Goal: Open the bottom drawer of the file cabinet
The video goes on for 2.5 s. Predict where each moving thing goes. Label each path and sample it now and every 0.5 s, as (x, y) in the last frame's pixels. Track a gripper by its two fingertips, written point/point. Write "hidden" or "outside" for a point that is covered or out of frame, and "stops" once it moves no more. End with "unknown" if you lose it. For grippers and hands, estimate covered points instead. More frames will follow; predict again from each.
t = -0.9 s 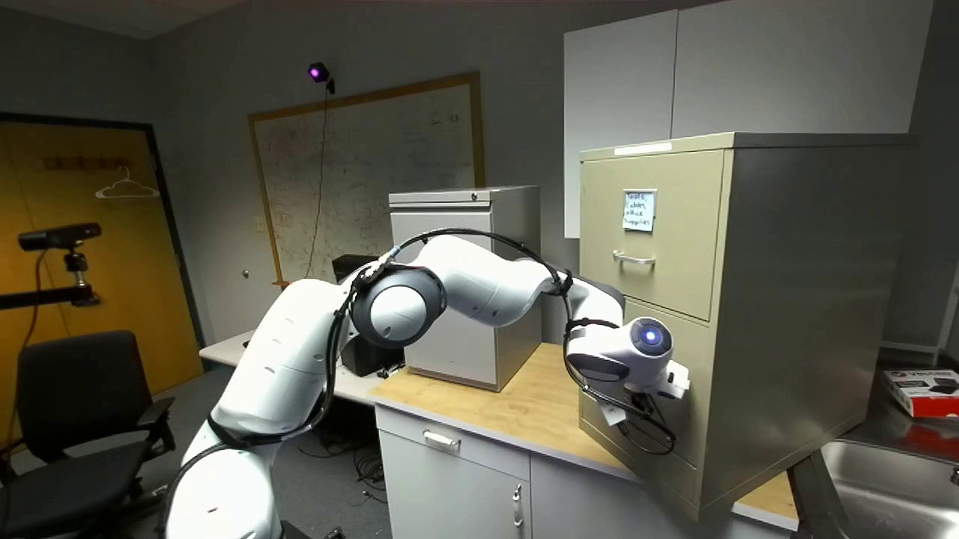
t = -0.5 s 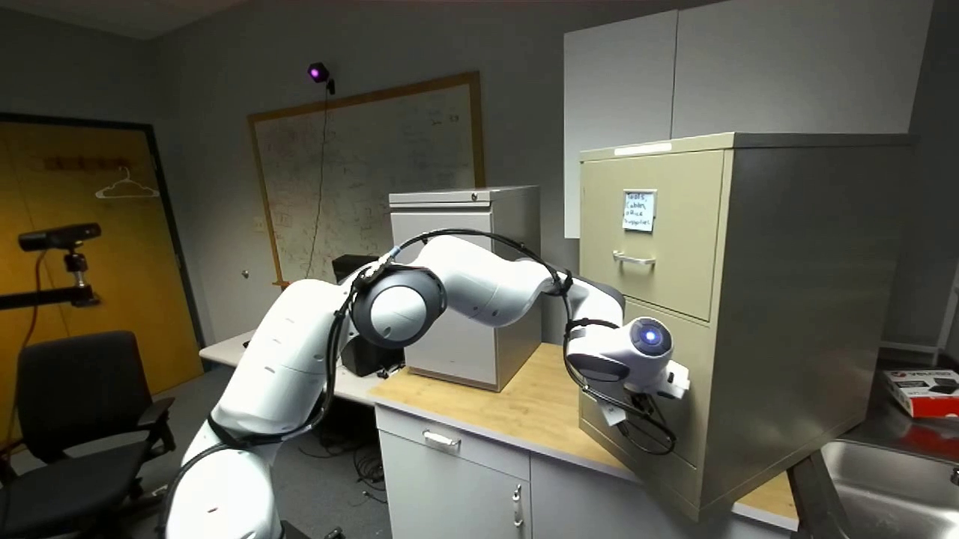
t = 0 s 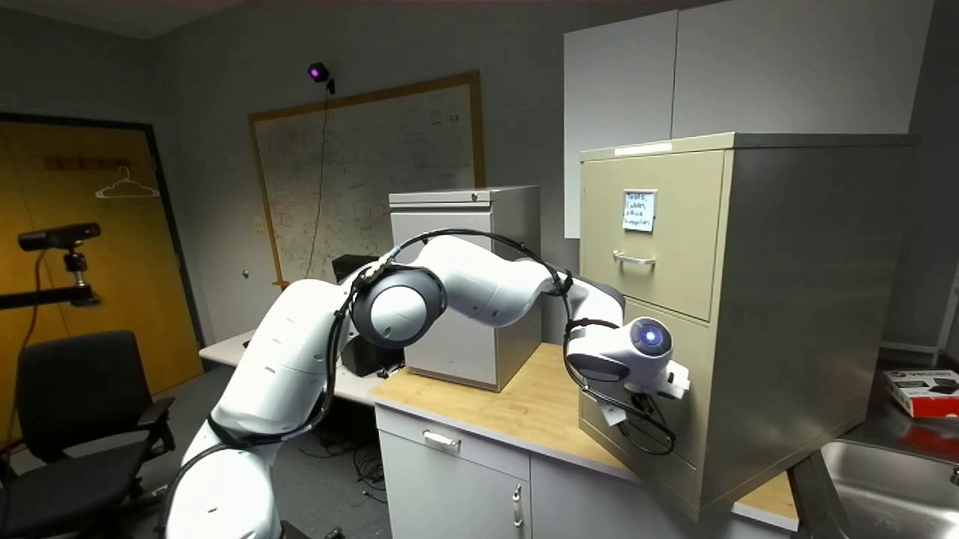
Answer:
beige metal drawer: (641, 389) (637, 392) (628, 400) (616, 407) (600, 413) (589, 416)
gripper: (628, 399)/(626, 395) (616, 404)/(614, 400) (592, 413)/(590, 409) (563, 422)/(561, 417) (530, 432)/(528, 427) (486, 447)/(484, 439)

